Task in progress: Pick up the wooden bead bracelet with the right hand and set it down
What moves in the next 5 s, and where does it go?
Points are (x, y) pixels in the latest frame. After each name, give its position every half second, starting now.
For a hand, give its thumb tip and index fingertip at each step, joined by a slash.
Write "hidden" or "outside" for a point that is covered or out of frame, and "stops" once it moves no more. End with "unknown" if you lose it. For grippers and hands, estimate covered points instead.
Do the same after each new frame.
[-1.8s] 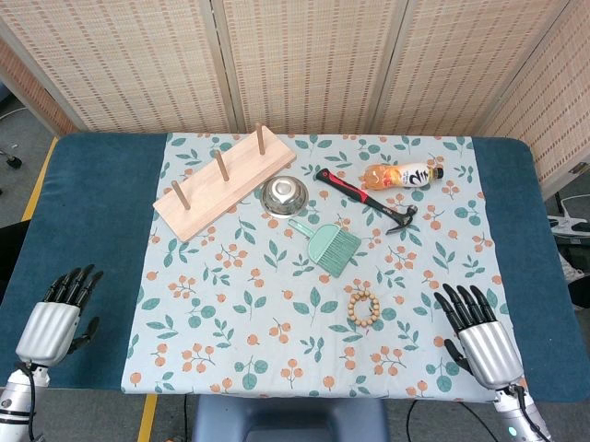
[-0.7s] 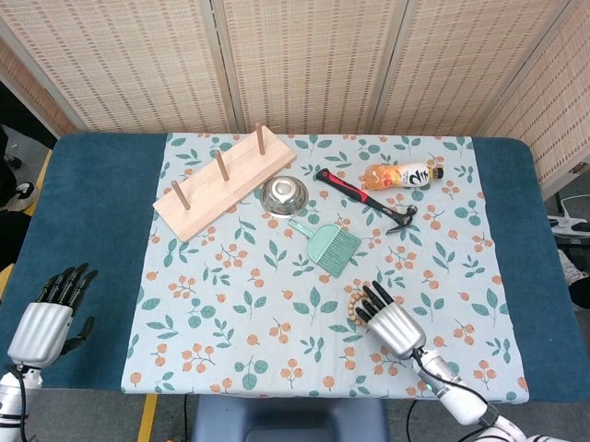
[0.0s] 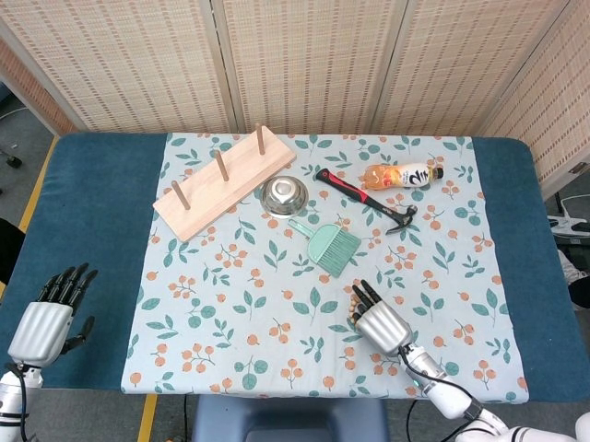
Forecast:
wooden bead bracelet: (364, 308) (367, 313) (366, 317) (354, 298) (350, 288) (347, 280) (341, 291) (348, 285) (362, 272) (369, 269) (368, 273)
right hand: (359, 326)/(352, 315) (360, 327)/(358, 295) (361, 328)/(356, 316) (349, 302)/(351, 288) (349, 301)/(341, 282) (348, 301)/(334, 276) (344, 305)/(337, 284) (349, 298)/(338, 284) (365, 288)/(348, 273) (372, 288)/(352, 273) (369, 294)/(348, 279)

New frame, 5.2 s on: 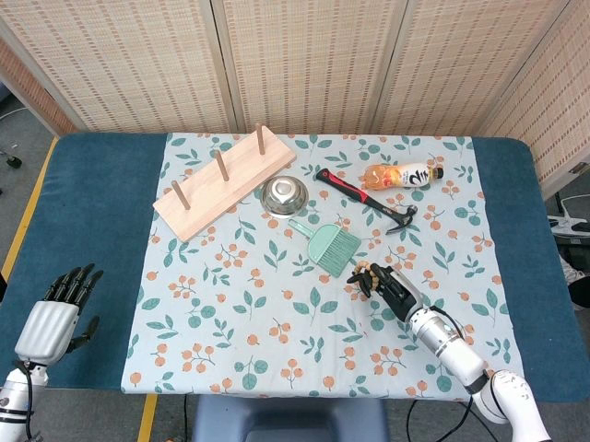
right hand: (368, 296)/(347, 282) (369, 296)/(347, 281) (370, 296)/(348, 279) (369, 300)/(346, 283) (364, 306)/(340, 289) (361, 308)/(336, 291) (362, 308)/(337, 290) (364, 305)/(339, 286) (364, 302)/(346, 283) (371, 296)/(361, 289) (371, 300)/(365, 283)

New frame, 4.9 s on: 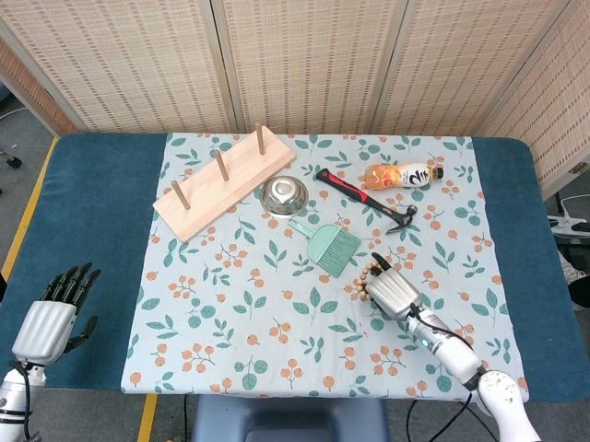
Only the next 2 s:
wooden bead bracelet: (372, 280) (378, 276) (384, 274) (394, 278) (404, 285)
right hand: (371, 296)/(365, 285) (373, 312)/(366, 279) (375, 321)/(369, 275) (379, 322)/(378, 273) (384, 323)/(384, 272)

